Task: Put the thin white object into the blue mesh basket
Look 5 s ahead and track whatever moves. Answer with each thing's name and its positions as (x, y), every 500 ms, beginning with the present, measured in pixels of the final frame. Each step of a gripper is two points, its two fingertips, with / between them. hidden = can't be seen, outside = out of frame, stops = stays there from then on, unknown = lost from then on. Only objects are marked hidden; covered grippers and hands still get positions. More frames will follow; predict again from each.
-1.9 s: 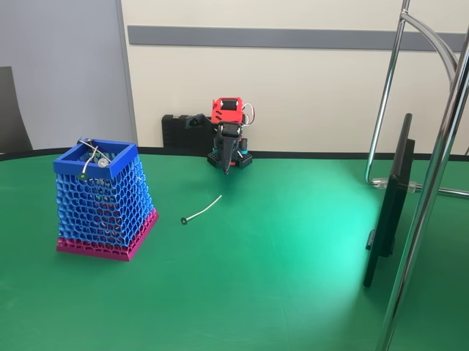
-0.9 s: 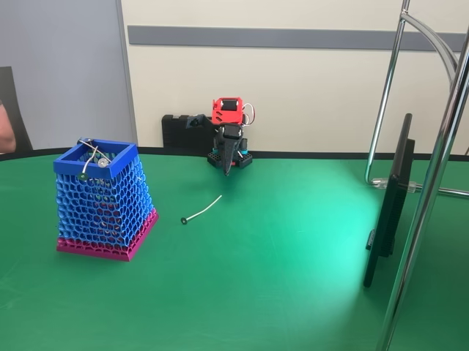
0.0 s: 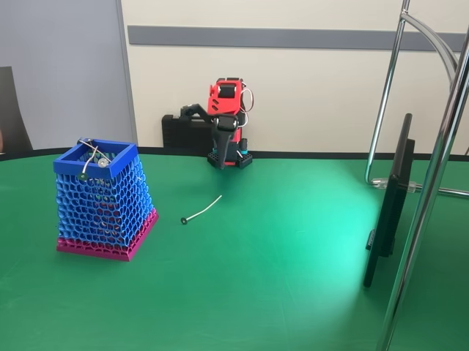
thin white wick with metal base: (202, 211) (202, 211) (202, 211) (202, 211) (202, 211) (202, 211) (202, 211) (202, 211) (202, 211) (199, 203) (197, 194)
gripper: (221, 170)/(221, 170) (209, 161)/(209, 161) (206, 176)/(208, 176) (205, 183)/(213, 184) (189, 190)/(198, 192) (183, 201)/(192, 203) (186, 212)/(195, 214) (186, 218)/(194, 221) (184, 222)/(191, 224) (182, 222)/(183, 223) (187, 229)/(188, 230)

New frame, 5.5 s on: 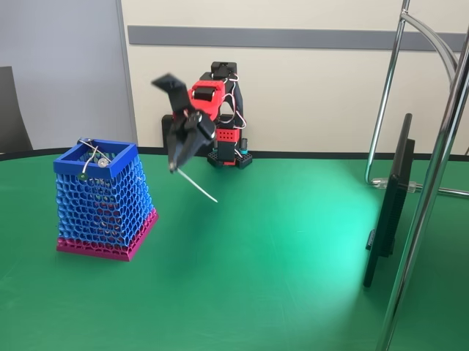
thin white wick with metal base: (194, 184) (156, 131) (126, 108) (113, 111) (120, 130) (117, 148) (111, 166) (105, 183) stops
gripper: (173, 179)/(174, 178) (144, 95)/(145, 95) (122, 71)/(122, 71) (104, 77)/(105, 77) (114, 106)/(116, 107) (116, 120)/(119, 122) (138, 103)/(139, 103) (180, 116)/(180, 116) (209, 158)/(209, 158) (227, 175)/(227, 175) (229, 176)/(229, 176)

